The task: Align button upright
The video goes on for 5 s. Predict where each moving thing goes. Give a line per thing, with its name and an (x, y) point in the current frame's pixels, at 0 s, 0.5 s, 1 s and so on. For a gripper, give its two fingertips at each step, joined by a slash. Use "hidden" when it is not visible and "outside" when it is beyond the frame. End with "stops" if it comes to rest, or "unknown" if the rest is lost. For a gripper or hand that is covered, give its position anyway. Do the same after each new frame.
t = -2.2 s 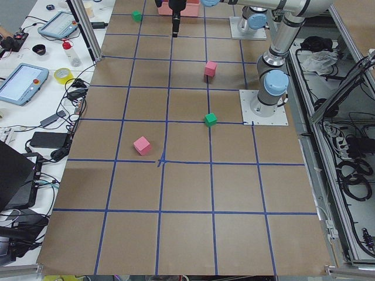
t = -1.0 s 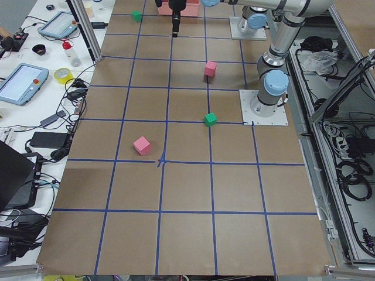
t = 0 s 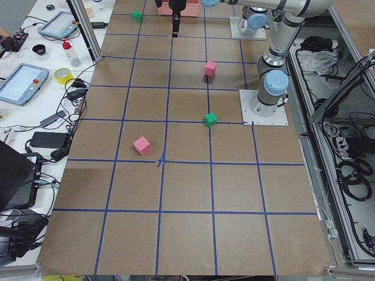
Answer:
robot's right gripper: outside outside outside outside outside outside outside (172, 3)/outside (172, 6)/outside (173, 9)/(177, 2) (175, 9)/(177, 5)

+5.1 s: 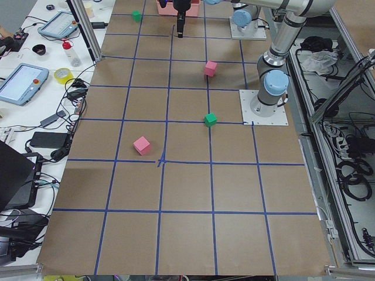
yellow-capped push button: hidden hidden hidden hidden hidden hidden (155, 41) (155, 48) (156, 54) (156, 59) (156, 61)
robot's left gripper: (180, 38)/(182, 26) (180, 38)/(182, 26) (180, 38)/(182, 26) (180, 38)/(182, 26) (180, 38)/(182, 26) (180, 38)/(182, 26) (179, 38)/(181, 26) (176, 38)/(177, 26) (171, 38)/(173, 26) (166, 42)/(167, 30) (165, 49)/(166, 38)
robot's right gripper: (175, 9)/(177, 5) (174, 4)/(176, 1) outside outside (164, 5)/(164, 2) (160, 31)/(160, 27) (158, 48)/(158, 45) (159, 58)/(159, 55) (159, 62)/(159, 59) (160, 64)/(159, 60) (160, 62)/(158, 54)

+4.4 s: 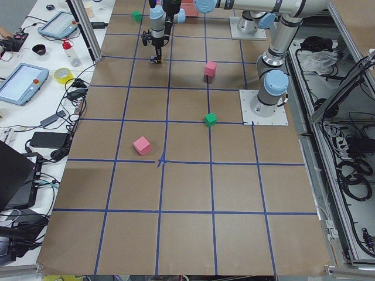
robot's left gripper: (166, 40)/(168, 28) (165, 47)/(166, 36) (168, 56)/(169, 46) (175, 67)/(176, 57) (173, 66)/(175, 57) (168, 62)/(170, 52) (163, 60)/(165, 51) (162, 63)/(164, 54) (160, 64)/(162, 55) (161, 63)/(162, 58) (159, 60)/(160, 56)
robot's right gripper: (160, 63)/(159, 60) (160, 64)/(158, 56) (159, 52)/(156, 43) (164, 26)/(161, 17) (176, 5)/outside outside outside outside stops

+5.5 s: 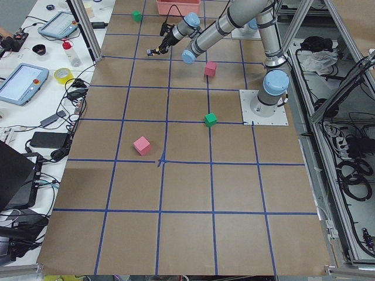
yellow-capped push button: (153, 52) (159, 52) (165, 51) hidden hidden hidden hidden hidden hidden (169, 56) (169, 56)
robot's left gripper: (157, 55)/(158, 50) (160, 50)/(160, 45) (170, 49)/(166, 44) (171, 48)/(166, 45) (174, 50)/(169, 47) (173, 51)/(168, 47) (172, 53)/(167, 49) (174, 52)/(163, 45) (167, 48)/(157, 38) (168, 45)/(165, 32) (178, 34)/(180, 23)

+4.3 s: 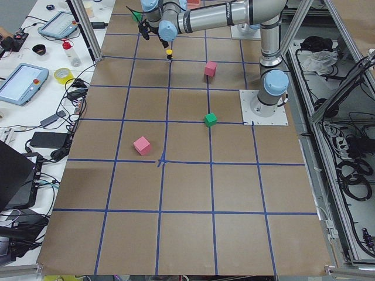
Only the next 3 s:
robot's left gripper: (166, 48)/(159, 36) (171, 39)/(172, 27) (186, 34)/(188, 24) (177, 33)/(180, 23) (173, 31)/(176, 21) (178, 30)/(180, 19) (180, 30)/(181, 19)

